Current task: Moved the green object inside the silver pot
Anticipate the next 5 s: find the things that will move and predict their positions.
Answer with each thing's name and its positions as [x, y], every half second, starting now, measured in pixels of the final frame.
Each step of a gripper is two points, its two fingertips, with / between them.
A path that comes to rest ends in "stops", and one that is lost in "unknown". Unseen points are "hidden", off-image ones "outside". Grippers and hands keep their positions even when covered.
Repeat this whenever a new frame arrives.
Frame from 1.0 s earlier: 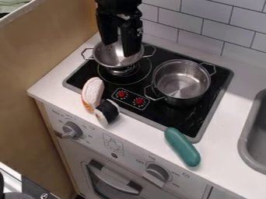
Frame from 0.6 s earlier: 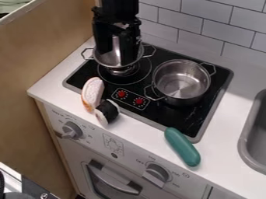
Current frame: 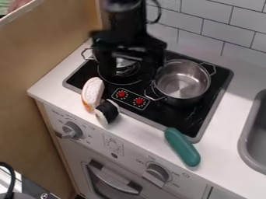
green toy cucumber: [182, 147] [182, 147] [182, 147] [182, 147] [182, 147] [182, 147] [182, 147] [180, 149] [180, 133] [165, 90] [160, 62]
black robot gripper: [109, 76]/[148, 82] [116, 108]/[162, 103] [139, 113]/[182, 108] [156, 131]/[192, 121] [167, 145]/[197, 132] [170, 153]/[199, 137] [169, 157]/[199, 142] [171, 157]/[192, 148] [170, 142]/[192, 136] [155, 99]/[176, 98] [149, 70]/[169, 71]

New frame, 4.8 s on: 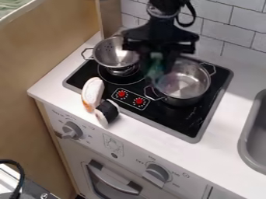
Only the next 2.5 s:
green toy cucumber: [157, 64] [165, 59] [168, 59] [171, 67] [174, 74] [177, 82]
black robot gripper: [146, 73]/[166, 74] [154, 65]/[173, 67] [158, 65]/[176, 67] [149, 63]/[173, 68] [141, 61]/[169, 69] [133, 58]/[165, 70]

